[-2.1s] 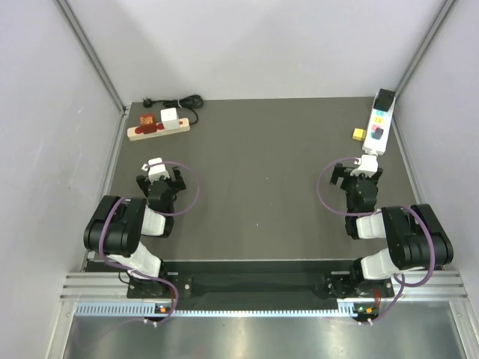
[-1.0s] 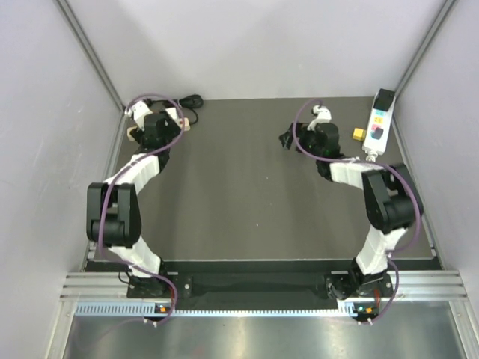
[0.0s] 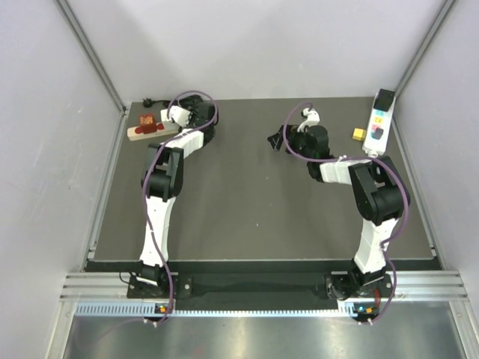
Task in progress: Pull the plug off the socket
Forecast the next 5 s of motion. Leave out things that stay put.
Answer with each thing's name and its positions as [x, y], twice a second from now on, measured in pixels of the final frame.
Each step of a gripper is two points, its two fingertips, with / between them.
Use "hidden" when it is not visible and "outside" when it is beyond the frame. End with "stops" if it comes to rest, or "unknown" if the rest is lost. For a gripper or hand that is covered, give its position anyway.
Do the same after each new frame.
beige power strip with red sockets: [159, 129] [158, 129] [158, 129] [170, 133] [192, 137] [198, 138] stops
white cube plug: [170, 118] [170, 118] [169, 117] [182, 124] [204, 129] hidden hidden hidden hidden hidden hidden
red-brown cube plug: [147, 123] [147, 123] [147, 123] [159, 127] [183, 131] [188, 132] hidden hidden hidden hidden hidden
robot's left gripper: [194, 130]/[199, 119] [190, 124]/[193, 115] [191, 121]/[191, 121] [191, 144]/[191, 144] [232, 138]/[233, 137] [230, 144]/[245, 138] [202, 122]/[221, 119] [201, 132]/[221, 130] stops
robot's right gripper: [270, 137]/[288, 138] [271, 136]/[289, 136] [270, 136]/[289, 136] [266, 134]/[283, 134] [258, 139]/[275, 139] [256, 139]/[271, 139] [233, 137]/[245, 137] [228, 137]/[234, 139] [226, 136]/[231, 137] stops

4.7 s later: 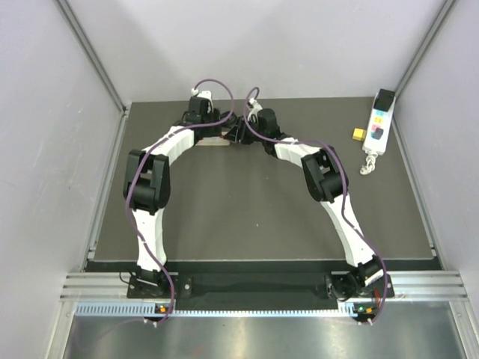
beige power strip with red sockets: [198, 138] [198, 138] [198, 138] [200, 139] [202, 141] [205, 142] [210, 145] [213, 147] stops
robot's left gripper: [204, 132]/[218, 131] [204, 132]/[219, 131] [205, 132]/[219, 131] [206, 134]/[221, 132] [210, 138]/[224, 135] [212, 142]/[228, 140] [216, 146]/[231, 145] [219, 142]/[233, 139] [218, 140]/[233, 136] stops
robot's right gripper: [224, 138]/[229, 138] [224, 138]/[229, 138] [224, 137]/[230, 137] [226, 137]/[231, 137] [228, 137]/[233, 137] [227, 137]/[233, 137] [231, 138]/[239, 138] [239, 140]/[248, 141] [238, 138]/[246, 141] [238, 140]/[245, 145] [238, 141]/[243, 145]

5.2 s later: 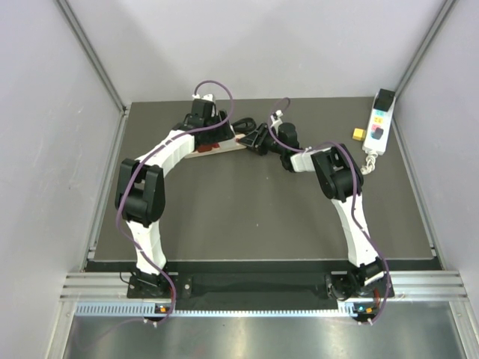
beige power strip with red sockets: [216, 146] [213, 145] [212, 143] [211, 144] [210, 149] [208, 151] stops
white cube plug: [226, 136] [223, 135] [220, 132] [219, 133] [218, 137] [220, 138] [221, 138] [221, 138] [221, 138] [216, 138] hidden
robot's left gripper: [219, 139]/[233, 136] [217, 139]/[231, 134] [213, 135]/[227, 131] [211, 137]/[225, 133] [210, 140]/[224, 136] [229, 106]/[230, 106] [214, 131]/[235, 127] [213, 143]/[234, 140] [214, 142]/[230, 139] [209, 143]/[224, 139] [221, 134]/[237, 133]

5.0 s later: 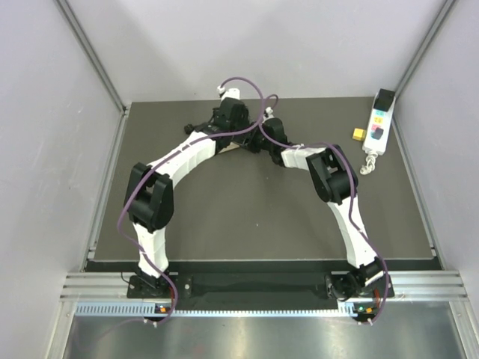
white cube plug: hidden hidden [235, 175] [242, 210] [247, 219] [249, 214] [252, 209] stops
robot's left gripper: [226, 130]/[243, 129] [216, 133]/[233, 132] [226, 176]/[242, 175] [234, 214]/[247, 210] [239, 225]/[251, 219] [239, 219]/[252, 214] [237, 212]/[256, 206] [212, 188]/[233, 187] [184, 156]/[208, 149] [172, 157]/[192, 144] [181, 150]/[202, 141]

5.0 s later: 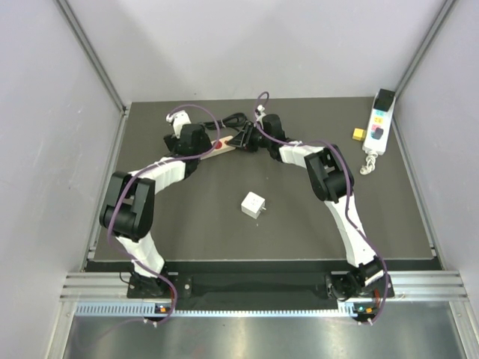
robot's left gripper: [181, 150]/[202, 141] [187, 154]/[201, 150] [187, 154]/[201, 150] [189, 154]/[204, 150] [186, 155]/[200, 151] [187, 154]/[202, 150] [186, 155]/[200, 151] [188, 154]/[202, 149] [188, 152]/[203, 148] [188, 154]/[209, 148] [171, 155]/[188, 144]

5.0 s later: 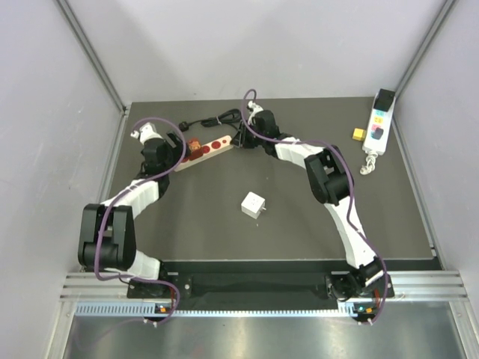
beige power strip with red sockets: [202, 153] [202, 153] [202, 153] [202, 153] [202, 153] [203, 153] [203, 154] [205, 155] [208, 157] [212, 156] [213, 159]
red-brown cube plug: [193, 148] [193, 148] [193, 148] [193, 148] [193, 148] hidden hidden hidden [198, 150] hidden [185, 138]
robot's left gripper: [170, 156]/[186, 145] [166, 167]/[171, 162] [174, 164]/[175, 163] [178, 160]/[178, 160] [177, 158]/[177, 158] [177, 157]/[177, 157] [177, 157]/[177, 157] [179, 156]/[179, 156] [182, 156]/[182, 156] [183, 159]/[183, 159] [180, 157]/[180, 157]
robot's right gripper: [231, 143]/[234, 143] [228, 145]/[244, 141] [189, 137]/[210, 127] [188, 151]/[206, 140] [180, 151]/[200, 140] [184, 153]/[198, 145] [184, 150]/[197, 144] [185, 152]/[199, 147] [192, 147]/[206, 145] [192, 145]/[206, 141] [180, 135]/[194, 128]

